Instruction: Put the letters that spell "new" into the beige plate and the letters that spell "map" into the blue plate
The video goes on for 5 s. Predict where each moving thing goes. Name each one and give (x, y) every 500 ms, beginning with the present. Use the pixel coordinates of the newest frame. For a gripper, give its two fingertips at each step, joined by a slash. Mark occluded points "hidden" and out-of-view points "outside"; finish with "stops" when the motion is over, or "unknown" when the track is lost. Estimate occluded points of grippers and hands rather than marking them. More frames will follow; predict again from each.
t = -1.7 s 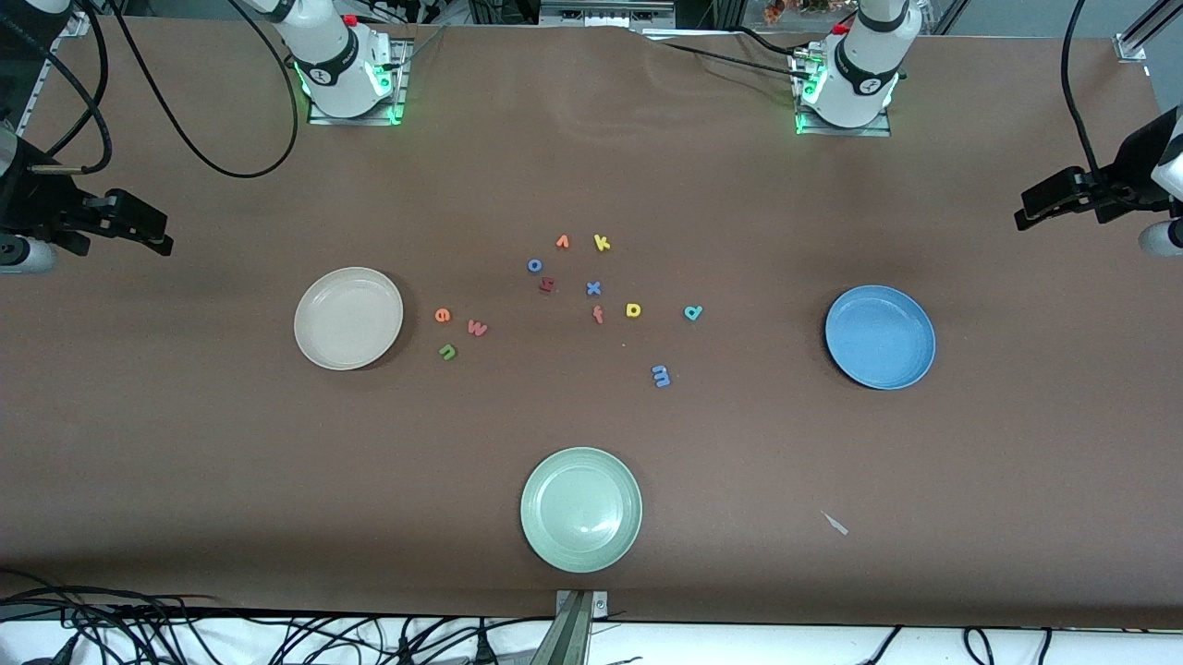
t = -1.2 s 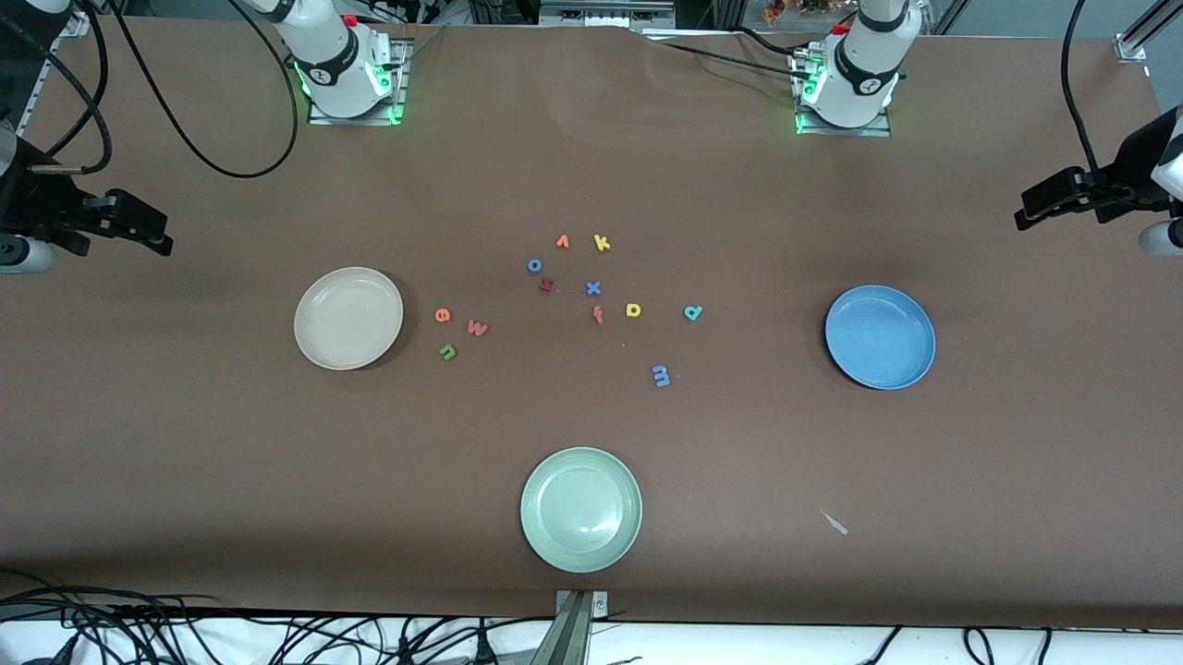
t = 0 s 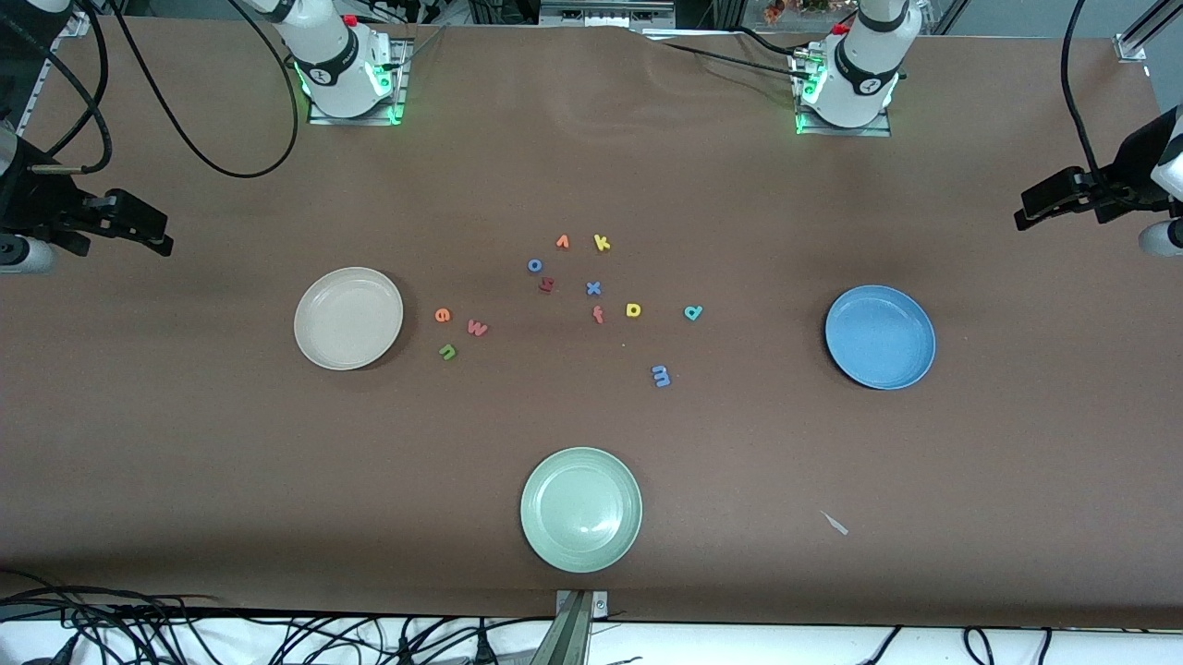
right gripper: (1024, 196)/(1017, 224) (1023, 196)/(1016, 224) (1022, 196)/(1015, 224) (1022, 196)/(1015, 224) (1022, 196)/(1015, 224) (1022, 196)/(1015, 224) (1001, 211)/(995, 237) (972, 233)/(968, 257) (942, 255)/(940, 276) (823, 274)/(820, 294) (725, 288)/(721, 307)

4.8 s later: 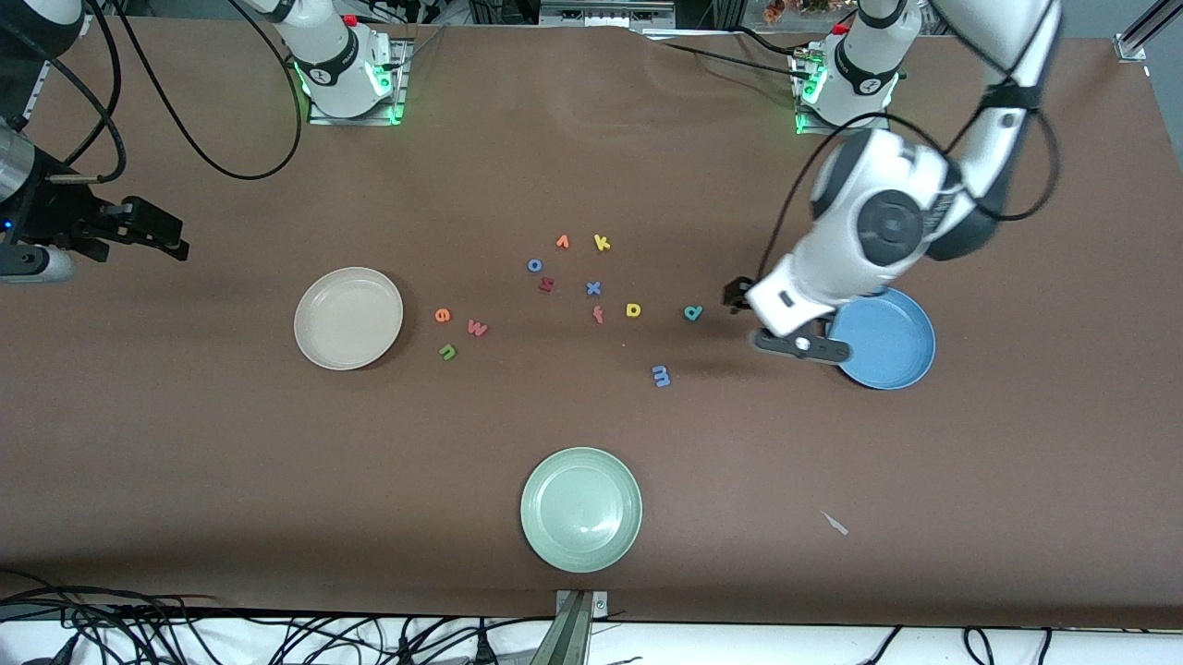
left gripper: (181, 225)/(185, 255) (191, 230)/(195, 259) (201, 234)/(206, 264) (212, 239)/(218, 268) (249, 254)/(254, 281) (293, 281)/(296, 304) (318, 287)/(322, 310) (405, 296)/(406, 318) (450, 286)/(449, 309) (456, 281)/(453, 303) (470, 283)/(462, 305)
right gripper: (728, 286)/(725, 305) (720, 291)/(715, 310) (712, 296)/(705, 315) (704, 301)/(695, 320) (702, 303)/(695, 319) (700, 306)/(695, 319) (716, 318)/(710, 331) (758, 339)/(753, 352) (841, 330)/(835, 344) (846, 321)/(839, 339) (777, 324)/(772, 340)

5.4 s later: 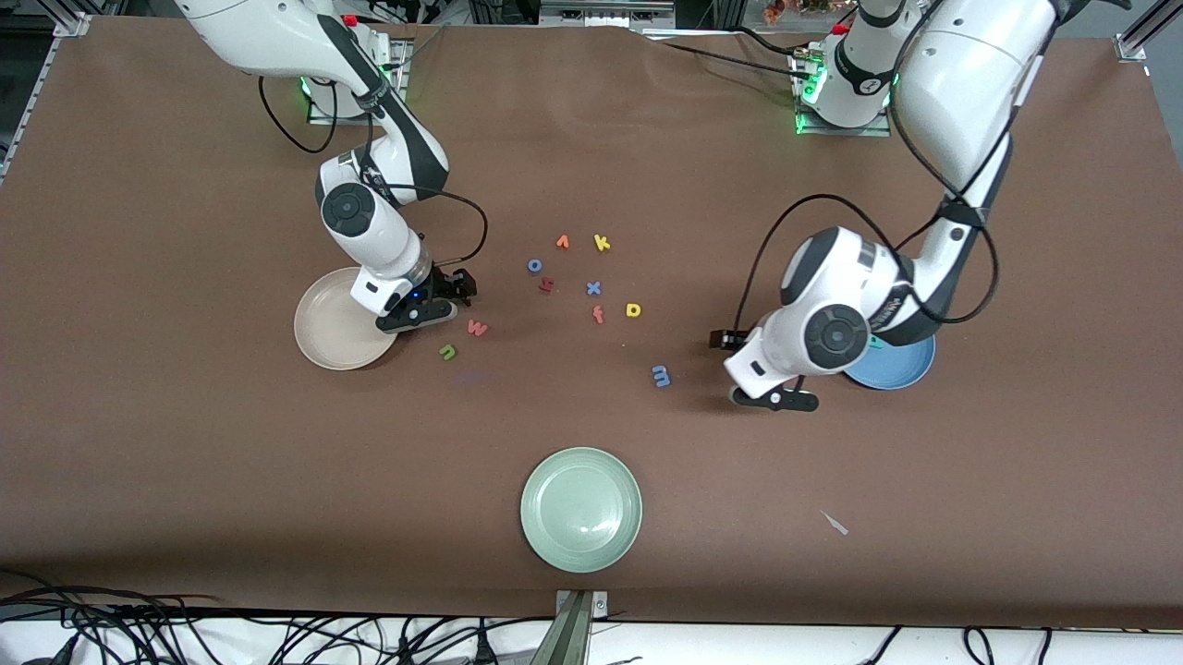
left gripper: (471, 283)/(464, 305) (470, 284)/(463, 306) (466, 287)/(461, 304) (461, 288)/(459, 302) (421, 288)/(419, 301) (405, 287)/(405, 304) (398, 287)/(401, 307) (412, 294)/(414, 315) (437, 307)/(438, 325) (463, 319)/(462, 334) (445, 315)/(443, 330)
right gripper: (715, 332)/(712, 349) (674, 344)/(670, 362) (639, 359)/(634, 377) (639, 370)/(633, 386) (635, 370)/(631, 384) (661, 363)/(657, 376) (695, 356)/(691, 369) (740, 342)/(736, 356) (793, 325)/(788, 340) (845, 308)/(839, 324) (815, 303)/(810, 320)

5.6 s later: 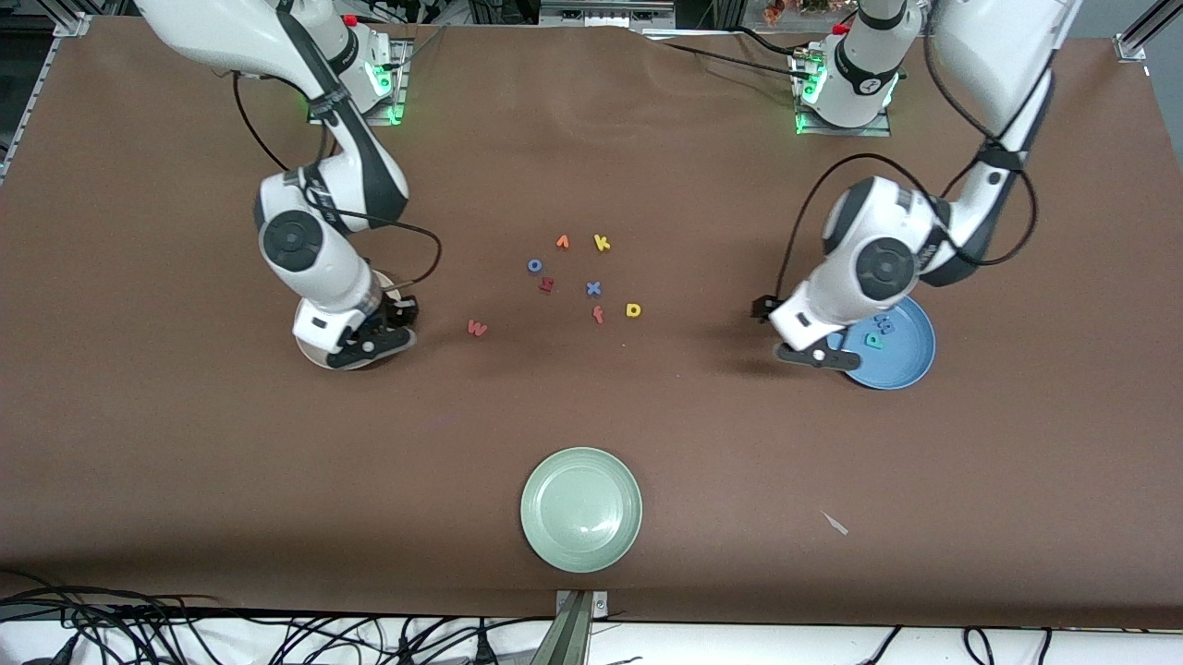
pink letter w: (477, 327) hidden hidden hidden hidden hidden hidden hidden (377, 296) stops
left gripper: (412, 307)/(410, 321) (440, 306)/(439, 323) (468, 305)/(468, 324) (491, 305)/(493, 325) (496, 307)/(497, 327) (486, 308)/(486, 324) (422, 302)/(422, 319) (374, 279)/(376, 298) (355, 253)/(358, 275) (301, 254)/(305, 280) (235, 230)/(238, 259)
right gripper: (758, 299)/(754, 318) (718, 299)/(712, 318) (677, 299)/(670, 319) (644, 300)/(635, 320) (641, 301)/(632, 319) (638, 303)/(633, 318) (642, 303)/(637, 318) (675, 318)/(670, 332) (738, 328)/(732, 343) (832, 331)/(826, 347) (858, 324)/(851, 342)

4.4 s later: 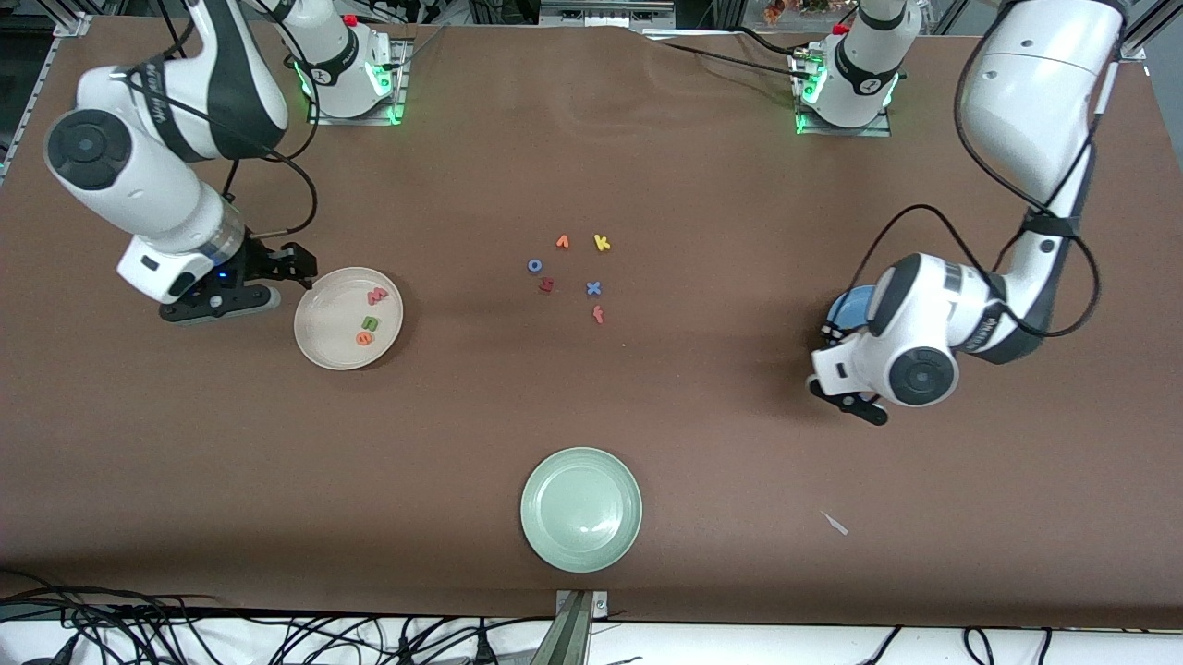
left gripper: (311, 257)/(314, 283) (244, 233)/(247, 262) (202, 222)/(206, 253) (180, 215)/(184, 248) (180, 211)/(185, 246) (164, 214)/(170, 248) stops
right gripper: (828, 332)/(823, 347) (855, 325)/(848, 343) (867, 304)/(862, 323) (886, 278)/(883, 297) (934, 253)/(932, 273) (984, 227)/(980, 251) (1011, 226)/(1006, 254) (1028, 230)/(1023, 263) (1029, 239)/(1024, 273) stops

